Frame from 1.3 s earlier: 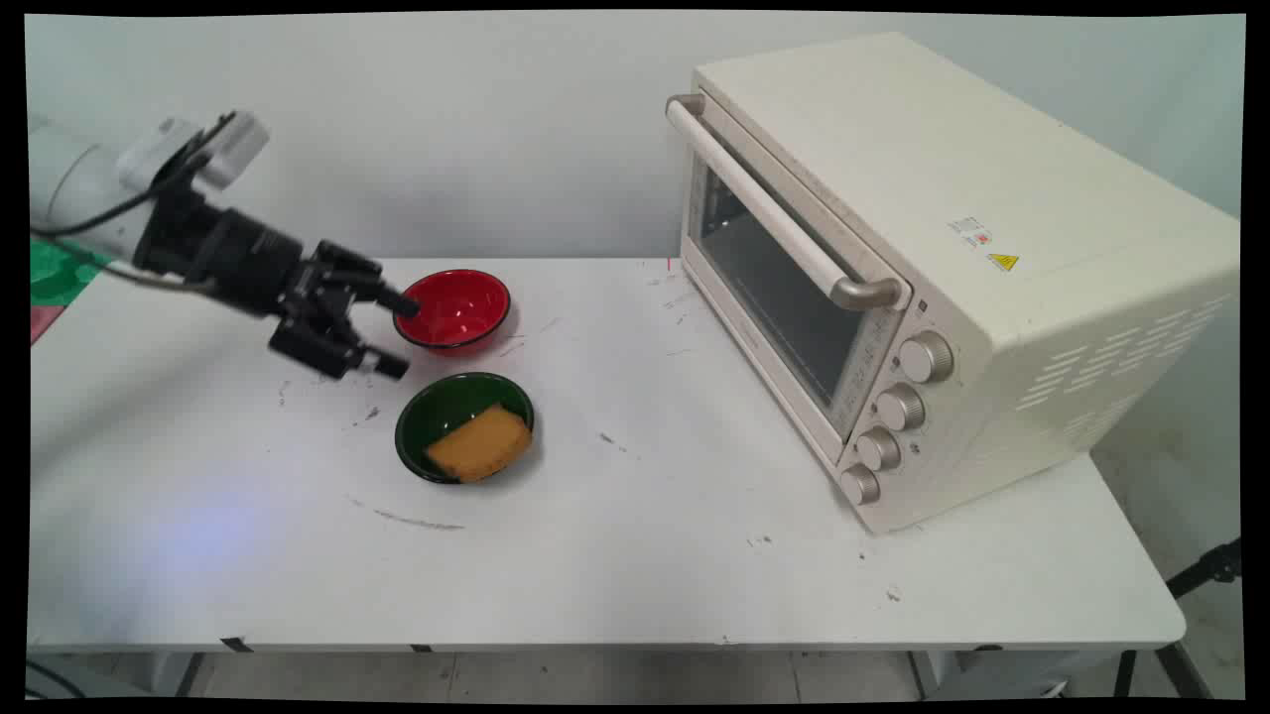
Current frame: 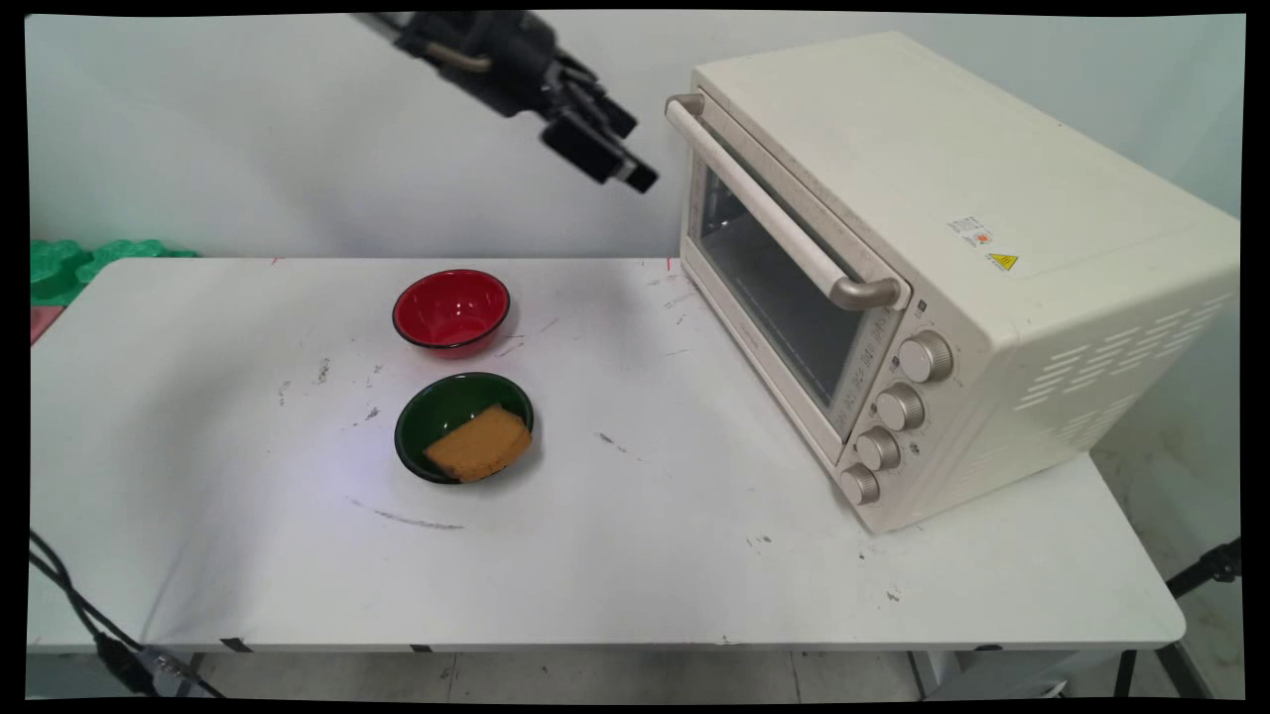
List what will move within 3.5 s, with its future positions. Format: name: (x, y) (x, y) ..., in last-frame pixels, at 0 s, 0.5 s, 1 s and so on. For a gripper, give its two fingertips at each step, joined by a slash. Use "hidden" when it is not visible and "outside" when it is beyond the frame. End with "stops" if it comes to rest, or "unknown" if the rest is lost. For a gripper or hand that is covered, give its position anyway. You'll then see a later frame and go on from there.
toaster oven door with handle: (774, 266) (774, 266) (774, 266) (774, 266) (772, 268) (759, 275) (732, 290) (701, 310)
black robot gripper: (651, 182)/(631, 127) (731, 180)/(704, 123) (773, 191)/(743, 133) (789, 185)/(772, 155) (781, 198)/(767, 172) (752, 217)/(738, 191) (698, 248)/(687, 222) (652, 298)/(640, 272)

